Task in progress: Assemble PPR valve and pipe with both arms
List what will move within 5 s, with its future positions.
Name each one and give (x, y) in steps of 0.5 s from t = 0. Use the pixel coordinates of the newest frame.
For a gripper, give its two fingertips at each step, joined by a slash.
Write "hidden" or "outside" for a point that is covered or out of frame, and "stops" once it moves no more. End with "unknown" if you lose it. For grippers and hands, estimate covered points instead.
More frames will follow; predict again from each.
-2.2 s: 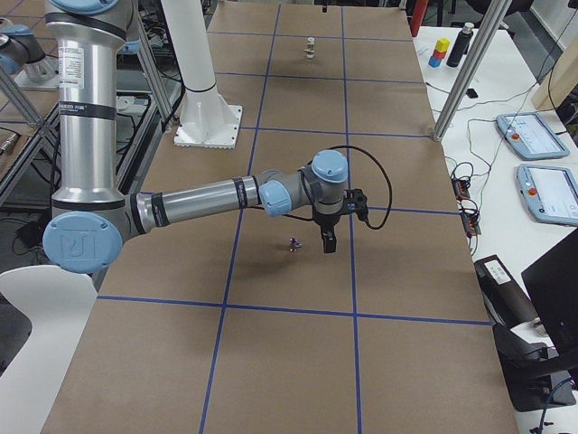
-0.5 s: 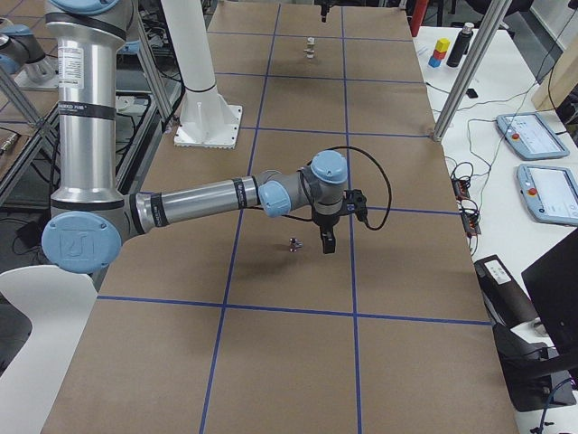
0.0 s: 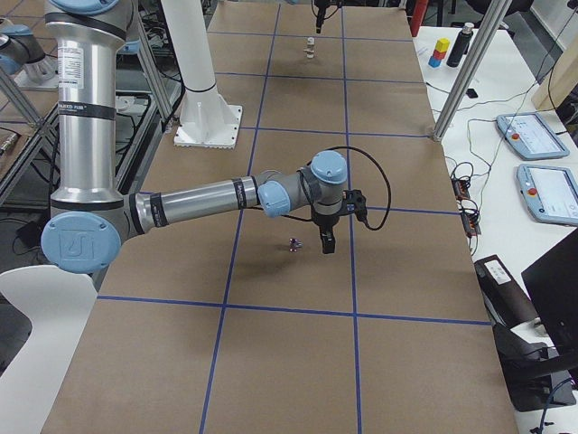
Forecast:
white PPR valve: (310, 48) (310, 48) (310, 48) (310, 48) (310, 48) (310, 48) (310, 49) (315, 61) (321, 77) (329, 91) (336, 104)
robot's left gripper: (319, 25)/(316, 34) (313, 32)/(309, 40) (310, 35)/(306, 44) (310, 37)/(306, 45) (310, 38)/(306, 46) (310, 41)/(308, 47) (310, 43)/(309, 46) (316, 47)/(316, 50) (321, 70)/(321, 73) (332, 92)/(334, 97) (340, 106)/(342, 111)

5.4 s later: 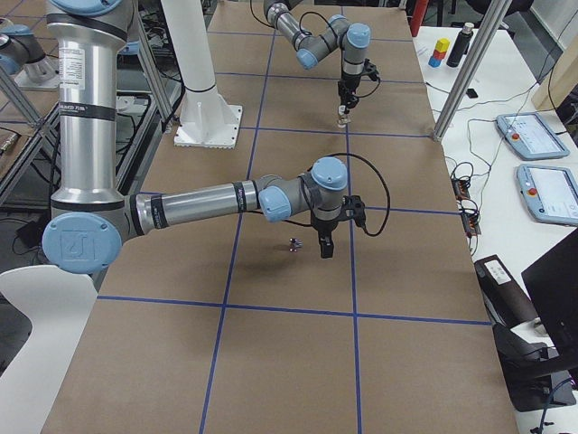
robot's left gripper: (341, 110)/(344, 115) (341, 114)/(344, 119) (341, 115)/(345, 120) (339, 116)/(343, 121) (338, 117)/(341, 122) (337, 114)/(343, 123) (336, 95)/(342, 102) (335, 68)/(340, 74) (336, 61)/(340, 67) stops
robot's right gripper: (320, 230)/(325, 256) (319, 231)/(324, 256) (319, 231)/(324, 256) (319, 231)/(324, 256) (319, 231)/(325, 256) (321, 229)/(325, 254) (320, 227)/(324, 253) (305, 224)/(307, 249) (294, 225)/(295, 248) (292, 227)/(293, 249) (292, 231)/(293, 250)

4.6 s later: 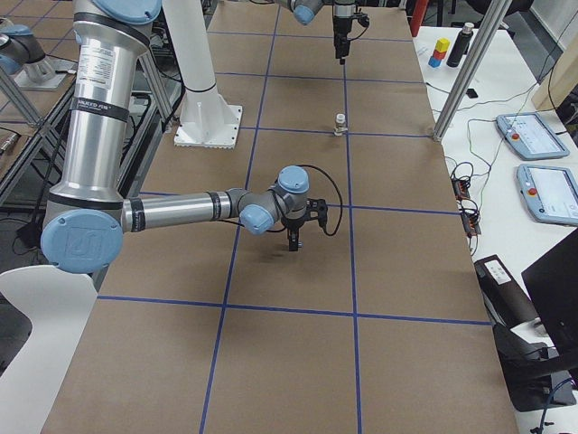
small metal pipe fitting: (295, 244) (295, 244) (295, 244) (296, 242) (308, 213) (324, 175) (340, 136) (346, 119) (348, 110) stops
robot's left gripper: (336, 60)/(340, 66) (336, 60)/(340, 66) (336, 60)/(340, 66) (336, 61)/(340, 66) (338, 55)/(342, 61) (337, 37)/(338, 44) (333, 29)/(333, 37) (333, 27)/(332, 36) stops
robot's right gripper: (292, 228)/(293, 249) (292, 232)/(293, 250) (292, 235)/(293, 250) (293, 238)/(293, 246) (303, 221)/(304, 228) (330, 176)/(330, 182) (341, 131)/(341, 136) (346, 108)/(345, 113) stops

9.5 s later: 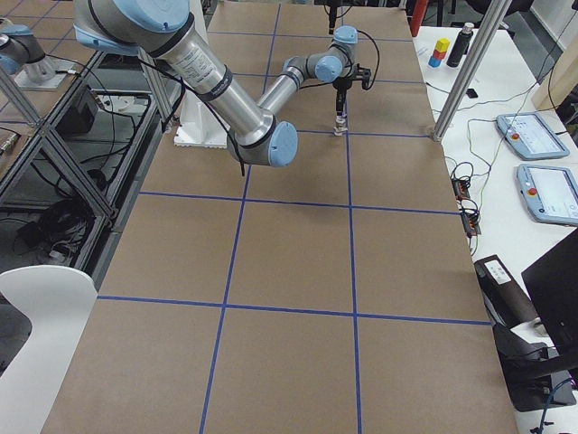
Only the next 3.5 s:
robot's left gripper: (329, 27)/(328, 36) (330, 25)/(330, 34) (333, 19)/(331, 28) (330, 15)/(329, 24) (328, 5)/(326, 14) outside/(321, 9) stops
robot's right gripper: (341, 106)/(339, 115) (341, 102)/(338, 118) (342, 138)/(342, 157) (344, 189)/(348, 211) (335, 235)/(339, 263) (333, 239)/(337, 267) (334, 237)/(338, 265) (335, 235)/(340, 263)

